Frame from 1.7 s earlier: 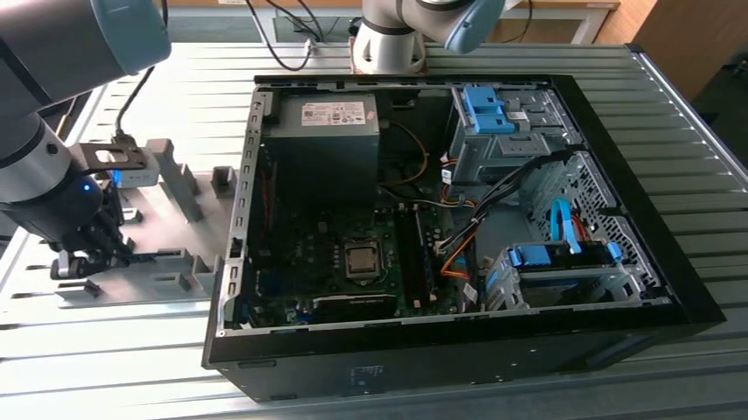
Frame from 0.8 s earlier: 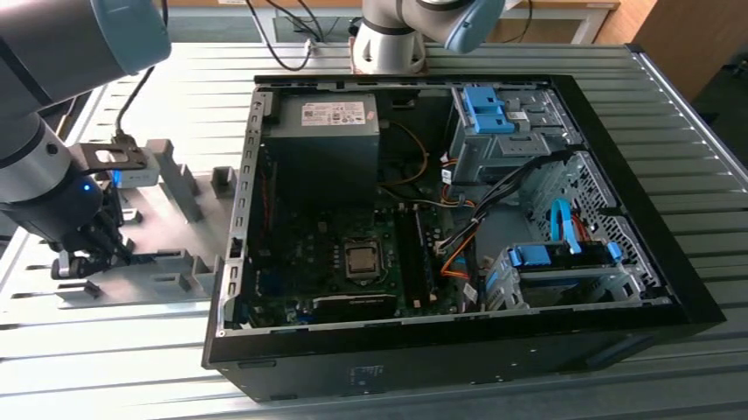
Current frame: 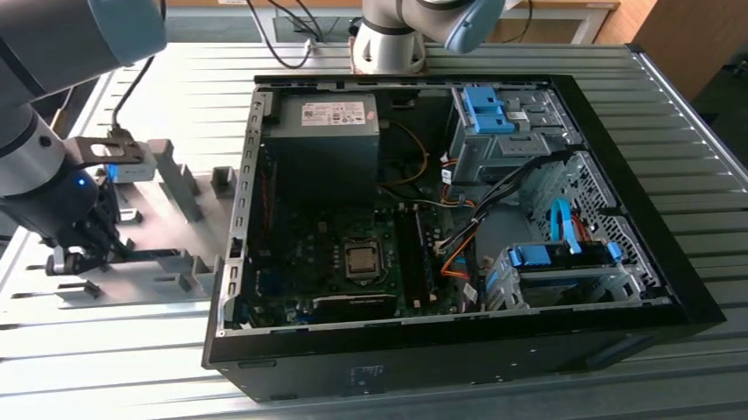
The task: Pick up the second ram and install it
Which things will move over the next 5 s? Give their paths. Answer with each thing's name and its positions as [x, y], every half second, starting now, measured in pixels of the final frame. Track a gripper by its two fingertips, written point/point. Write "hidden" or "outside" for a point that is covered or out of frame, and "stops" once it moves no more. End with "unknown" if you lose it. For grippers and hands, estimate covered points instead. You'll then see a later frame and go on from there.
RAM stick: [124, 257] [121, 253] [119, 250] [117, 247] [116, 246] [115, 245] [113, 243] [111, 241] [109, 239] stops
gripper: [118, 255]/[117, 258] [113, 250]/[112, 253] [110, 247]/[109, 250] [109, 247]/[108, 250] [109, 246]/[108, 249] [108, 245]/[107, 248] [106, 243]/[105, 246] [103, 240]/[102, 243] [102, 239]/[101, 242] stops

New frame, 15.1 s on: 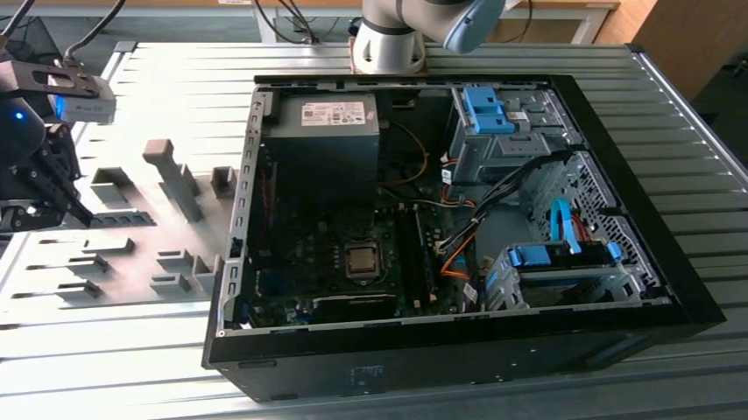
RAM stick: [91, 220] [90, 219] [88, 217] [85, 214] [82, 212] [80, 209] [77, 207] [73, 202] [69, 198] [65, 193] [61, 189]
gripper: [82, 221]/[81, 225] [81, 220]/[80, 223] [80, 218]/[78, 222] [77, 216]/[76, 219] [74, 212]/[72, 216] [70, 209]/[69, 213] [68, 207]/[67, 210] [65, 203]/[63, 207] [60, 198]/[58, 202] [57, 195]/[55, 199] [53, 191]/[51, 195]

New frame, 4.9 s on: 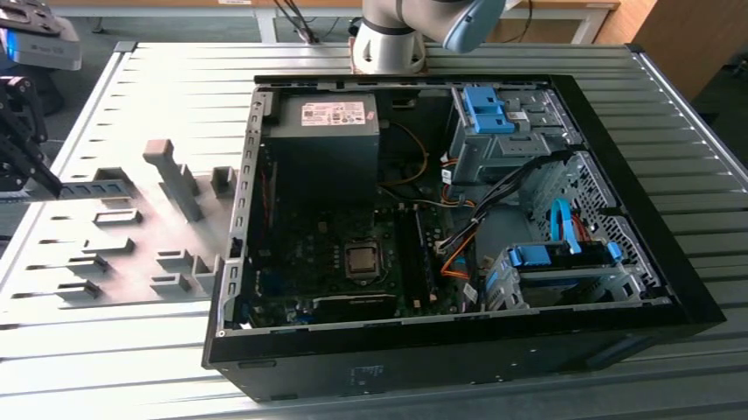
RAM stick: [62, 190] [57, 185] [51, 180] [46, 174] [37, 165] [28, 156] [20, 147] [13, 138] [5, 130] stops
gripper: [53, 192]/[52, 195] [48, 187]/[46, 190] [43, 181]/[41, 185] [37, 175]/[35, 179] [29, 168]/[27, 171] [21, 159]/[19, 163] [11, 150]/[9, 153] [2, 140]/outside outside stops

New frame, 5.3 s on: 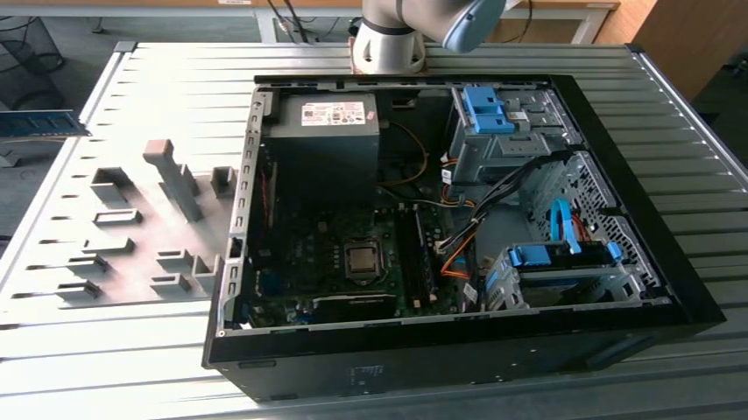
RAM stick: [4, 125] [11, 125] [15, 124] [15, 122] [15, 119] [14, 117] [15, 115] [20, 115] [24, 115] [28, 115] [30, 115]
gripper: outside [2, 128]/outside [11, 128]/[9, 132] [13, 128]/[11, 131] [7, 121]/[4, 125] [5, 120]/[3, 124] [6, 120]/[4, 123] [13, 120]/[11, 123] [19, 120]/[17, 123] stops

